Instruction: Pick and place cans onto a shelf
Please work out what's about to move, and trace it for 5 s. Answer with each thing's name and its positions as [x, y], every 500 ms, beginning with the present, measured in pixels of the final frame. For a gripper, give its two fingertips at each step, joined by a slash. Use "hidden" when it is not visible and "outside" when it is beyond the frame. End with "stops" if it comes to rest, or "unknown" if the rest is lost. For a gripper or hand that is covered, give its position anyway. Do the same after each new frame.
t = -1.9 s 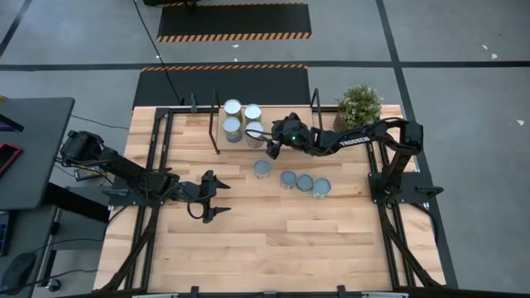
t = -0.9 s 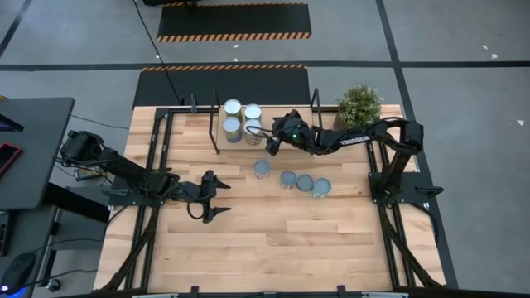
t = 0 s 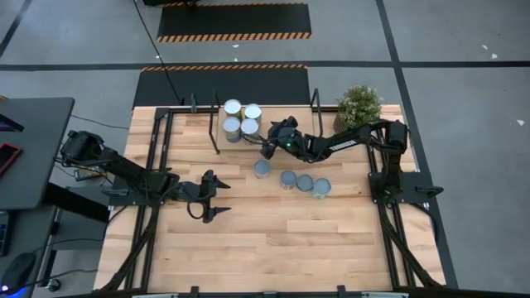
robot's right gripper: [259, 136]/[271, 123] [263, 130]/[274, 116] [270, 115]/[281, 101] [267, 114]/[279, 101] [262, 112]/[272, 99] [260, 113]/[270, 99] [259, 122]/[269, 107] [262, 154]/[269, 138] [256, 175]/[260, 157] [251, 177]/[256, 156] [250, 181]/[254, 160]

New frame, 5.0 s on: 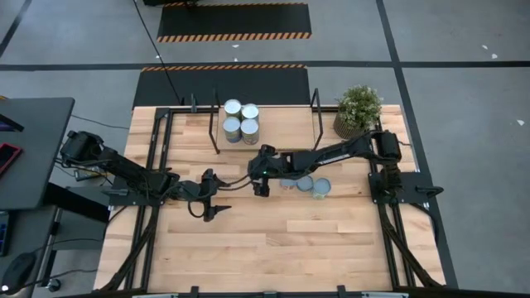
robot's right gripper: [250, 181]/[254, 161] [255, 177]/[259, 157] [258, 174]/[261, 158] [258, 171]/[261, 156] [261, 158]/[264, 143] [266, 137]/[270, 123] [265, 118]/[270, 104] [265, 128]/[269, 114] [265, 127]/[269, 113] [264, 128]/[268, 113] [265, 133]/[269, 116]

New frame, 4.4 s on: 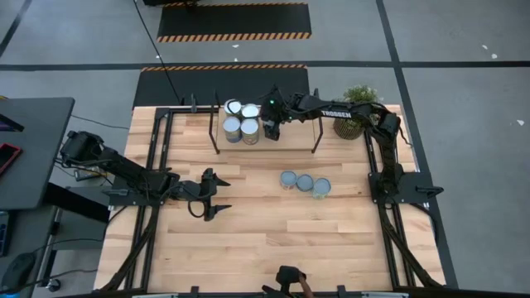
robot's right gripper: [264, 128]/[268, 112] [262, 127]/[267, 110] [273, 155]/[277, 138] [276, 179]/[281, 162] [277, 182]/[285, 165] [283, 181]/[295, 168] [282, 185]/[294, 172] stops

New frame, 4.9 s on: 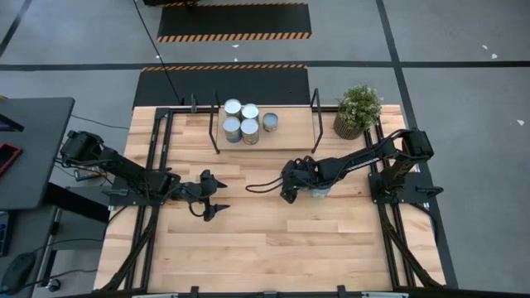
small grey-topped can: [287, 180] [281, 174] [277, 170] hidden hidden hidden [270, 137] stops
robot's right gripper: [283, 186]/[293, 172] [282, 186]/[290, 173] [271, 169]/[275, 154] [266, 158]/[268, 142] [270, 152]/[271, 137] [270, 147]/[271, 133] [272, 147]/[273, 130] [279, 144]/[281, 126] [280, 135]/[284, 118] [278, 132]/[283, 115] [288, 132]/[293, 115]

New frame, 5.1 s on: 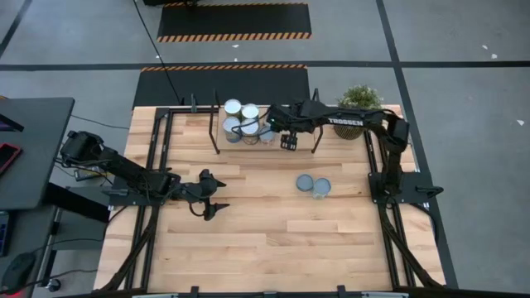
small green-labelled can: [321, 188] [321, 188] [321, 188] [322, 188] [324, 187] [314, 180] [295, 165] [285, 140] [283, 131] stops
robot's right gripper: [288, 135]/[292, 117] [281, 167]/[286, 149] [304, 189]/[311, 172] [314, 191]/[322, 175] [323, 196]/[331, 180] [321, 194]/[326, 181] [298, 174]/[304, 159] [284, 144]/[291, 129] [289, 141]/[295, 129] [288, 146]/[293, 134] [283, 145]/[289, 131]

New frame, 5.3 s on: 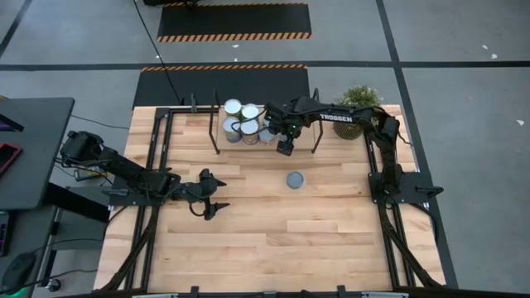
robot's right gripper: [284, 148]/[291, 132] [286, 143]/[291, 126] [296, 142]/[301, 125] [297, 134]/[302, 116] [299, 148]/[302, 129] [290, 135]/[296, 116] [276, 123]/[283, 108] [279, 120]/[288, 106] [281, 125]/[289, 111] [281, 130]/[289, 115] [279, 131]/[286, 114]

